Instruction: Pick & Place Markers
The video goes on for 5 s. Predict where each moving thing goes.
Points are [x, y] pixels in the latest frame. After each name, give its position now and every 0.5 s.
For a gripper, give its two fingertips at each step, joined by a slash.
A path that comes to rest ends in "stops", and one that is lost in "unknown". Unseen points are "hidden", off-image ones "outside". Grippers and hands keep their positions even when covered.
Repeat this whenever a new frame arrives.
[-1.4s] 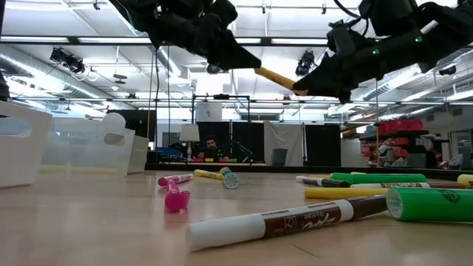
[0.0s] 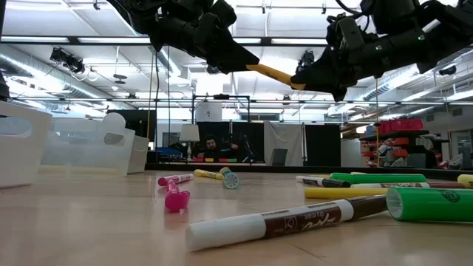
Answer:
thick yellow highlighter: [276, 75] [218, 90] [161, 105] [129, 116] [121, 126] hidden hidden hidden hidden hidden hidden
robot's left gripper: [261, 66]/[258, 61] [257, 66]/[256, 64] [163, 84]/[163, 84] [123, 104]/[125, 104] [120, 113]/[122, 113] [104, 138]/[107, 138] [103, 129]/[109, 132] [163, 87]/[165, 82] [184, 66]/[183, 58] [197, 74]/[197, 68] [202, 80]/[203, 74]
robot's right gripper: [291, 81]/[291, 84] [291, 80]/[291, 85] [288, 66]/[289, 77] [288, 65]/[289, 75] [289, 69]/[290, 80] [289, 69]/[290, 80] [288, 67]/[289, 79] [303, 103]/[302, 111] [346, 135]/[341, 139] [361, 159]/[374, 158] [378, 179]/[390, 178]

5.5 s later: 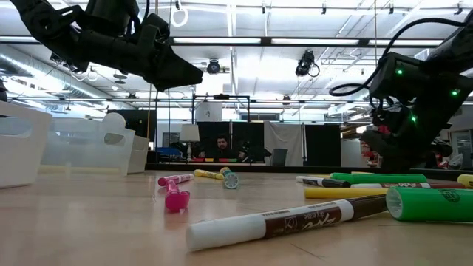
thin yellow marker: [384, 175] [326, 135] [268, 95] [260, 94] [248, 93] [190, 92] [70, 90] [85, 140] [68, 167] stops
robot's left gripper: [202, 80]/[203, 74] [206, 59]/[202, 52] [219, 68]/[217, 57] [234, 85]/[230, 75] [233, 81]/[232, 79] [173, 66]/[171, 63] [64, 74]/[64, 71] [68, 123]/[67, 120] [59, 131]/[59, 126] [149, 37]/[147, 28] [197, 70]/[197, 65]
robot's right gripper: [387, 183]/[389, 182] [325, 131]/[325, 131] [273, 100]/[273, 100] [261, 96]/[261, 96] [261, 96]/[261, 96] [250, 68]/[251, 71] [250, 69]/[251, 72] [250, 69]/[251, 72] [250, 69]/[251, 73] [269, 93]/[272, 94] [387, 129]/[392, 132]

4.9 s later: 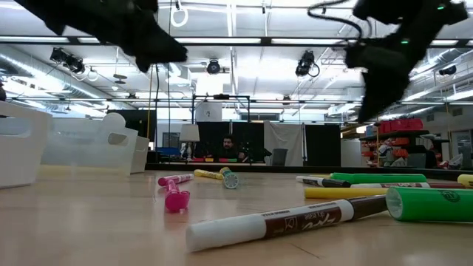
red and white dry-erase marker: [408, 186] [408, 186] [408, 186] [408, 186] [408, 186] [405, 185] [396, 165] [331, 109] [272, 72] [271, 67] [207, 44]
black and white dry-erase marker: [322, 182] [322, 182] [322, 182] [322, 182] [322, 182] [304, 179] [285, 176] stops
robot's left gripper: [188, 60]/[188, 53] [220, 98]/[221, 94] [223, 105]/[224, 102] [222, 104]/[224, 102] [223, 104]/[224, 101] [223, 102]/[225, 99] [226, 98]/[226, 94] [241, 55]/[234, 44] [254, 49]/[250, 38] [253, 42]/[252, 40] [201, 7]/[200, 4]
robot's right gripper: [358, 122]/[361, 125] [452, 130]/[465, 137] [470, 117]/outside [457, 120]/outside [462, 172]/[452, 175] [462, 200]/[447, 196] [464, 175]/[461, 176] [317, 92]/[317, 93] [291, 93]/[291, 93] [291, 92]/[291, 93] [280, 63]/[279, 68]

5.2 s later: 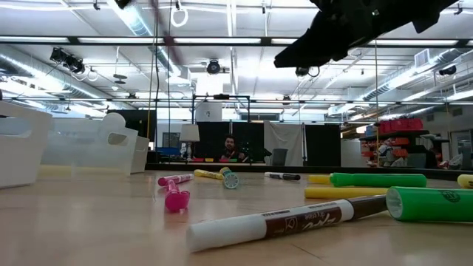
robot's left gripper: outside outside outside outside [46, 70]/[45, 57] [138, 49]/[136, 43] [198, 62]/[197, 59] [233, 122]/[234, 121] [237, 126]/[238, 125] stops
robot's right gripper: [276, 61]/[275, 65] [272, 63]/[272, 66] [268, 62]/[268, 64] [267, 63]/[268, 65] [267, 63]/[268, 66] [272, 75]/[274, 80] [339, 81]/[331, 100] outside outside outside outside

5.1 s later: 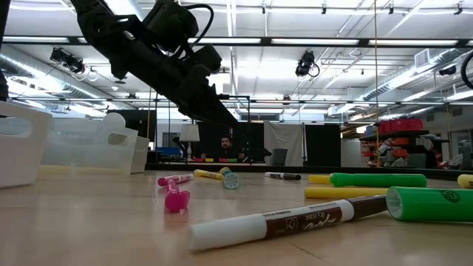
thin yellow marker: hidden [420, 86] [297, 30] [290, 26] [289, 25] [283, 24] [230, 37] [80, 95] [77, 139] [78, 151] [78, 169]
robot's left gripper: [237, 126]/[238, 125] [256, 98]/[255, 95] [286, 9]/outside [289, 9]/[289, 1] [291, 1]/outside [296, 2]/[296, 1] [240, 18]/[240, 17] [95, 94]/[94, 94] [78, 141]/[77, 141] [81, 148]/[80, 148] [64, 169]/[61, 170]
robot's right gripper: outside [446, 107]/[444, 108] [304, 55]/[305, 55] [286, 51]/[287, 51] [286, 50]/[287, 51] [285, 49]/[286, 49] [287, 38]/[291, 41] [286, 41]/[290, 44] [287, 44]/[290, 46] [284, 50]/[288, 51] [285, 51]/[289, 52]

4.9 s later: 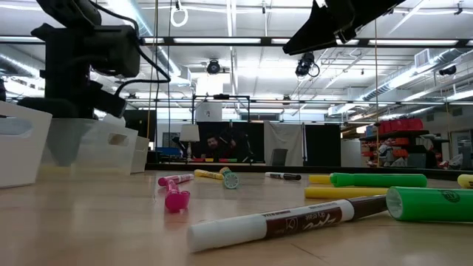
thick yellow highlighter: [225, 171] [225, 171] [225, 171] [225, 171] [225, 171] [222, 171] [218, 171] [219, 160] [211, 108] [133, 95] [98, 118]
yellow marker with printed label: [209, 174] [209, 174] [209, 174] [209, 174] [209, 174] [206, 174] [198, 174] [191, 174] stops
robot's left gripper: [67, 168]/[65, 169] [74, 154]/[66, 155] [151, 92]/[145, 87] [236, 103]/[243, 99] [224, 152]/[239, 151] [221, 170]/[234, 170] [223, 176]/[232, 176] [232, 170]/[235, 170] [235, 103]/[237, 102] [139, 99]/[140, 100] [117, 136]/[117, 136]
robot's right gripper: [285, 51]/[289, 52] [285, 51]/[289, 52] [286, 58]/[291, 59] [293, 79]/[298, 81] [292, 77]/[297, 79] stops

